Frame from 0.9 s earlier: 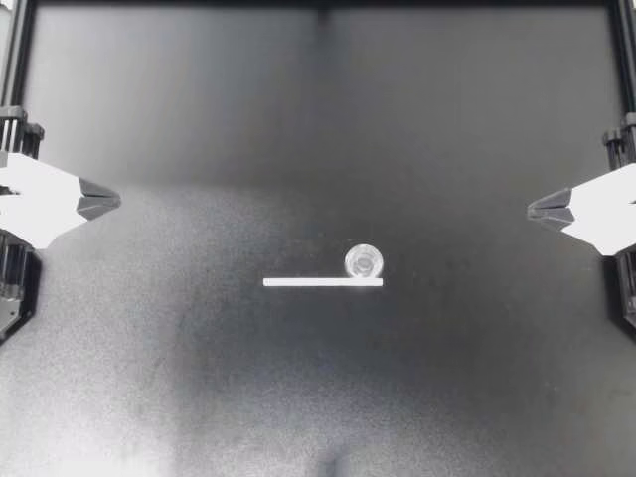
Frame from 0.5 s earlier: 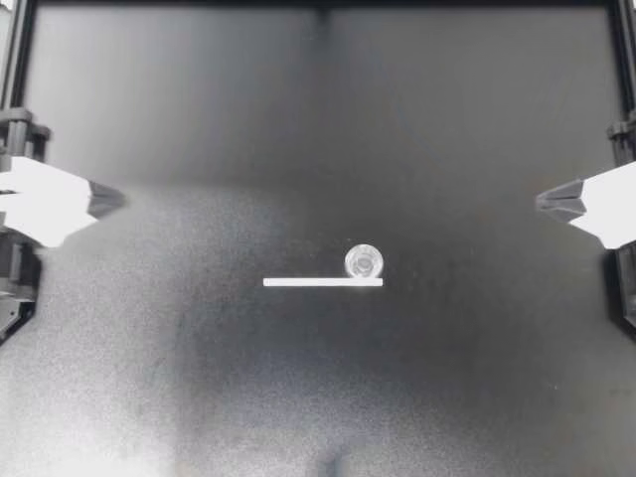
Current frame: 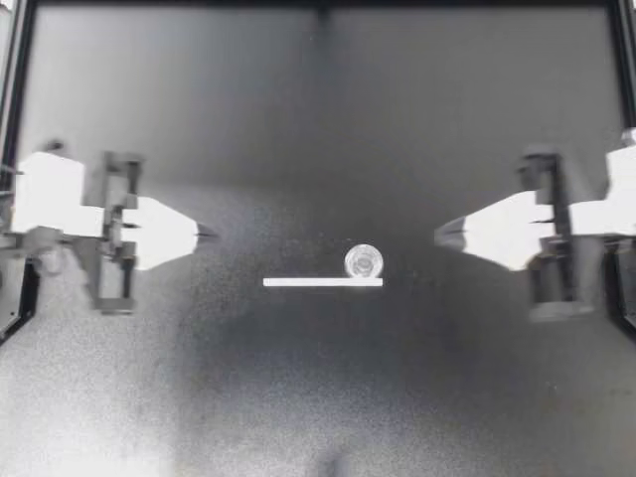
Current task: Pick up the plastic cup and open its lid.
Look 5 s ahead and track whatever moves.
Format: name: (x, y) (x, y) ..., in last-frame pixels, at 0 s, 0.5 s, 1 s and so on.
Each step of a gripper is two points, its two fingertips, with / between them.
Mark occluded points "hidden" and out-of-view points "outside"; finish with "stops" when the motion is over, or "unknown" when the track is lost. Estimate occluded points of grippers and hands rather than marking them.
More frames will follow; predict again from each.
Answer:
clear plastic cup with lid: (364, 262) (364, 262) (364, 262) (364, 262) (364, 262) (365, 270) (360, 269) (358, 265) (335, 252) (307, 233) (298, 223)
robot's left gripper: (216, 241)/(216, 241) (262, 245)/(262, 246) (305, 232)/(306, 288) (336, 241)/(337, 294) (351, 242)/(352, 295) (359, 243)/(360, 296) (366, 246)/(367, 298) (368, 260)/(368, 287) (348, 255)/(348, 278) (308, 225)/(306, 252) (309, 220)/(307, 248)
robot's right gripper: (455, 230)/(455, 230) (401, 248)/(401, 248) (379, 255)/(379, 255) (369, 258)/(369, 258) (376, 255)/(376, 255) (382, 260)/(382, 260) (377, 262)/(377, 262) (374, 261)/(374, 261) (378, 239)/(378, 239) (384, 234)/(384, 231) (360, 255)/(357, 211)

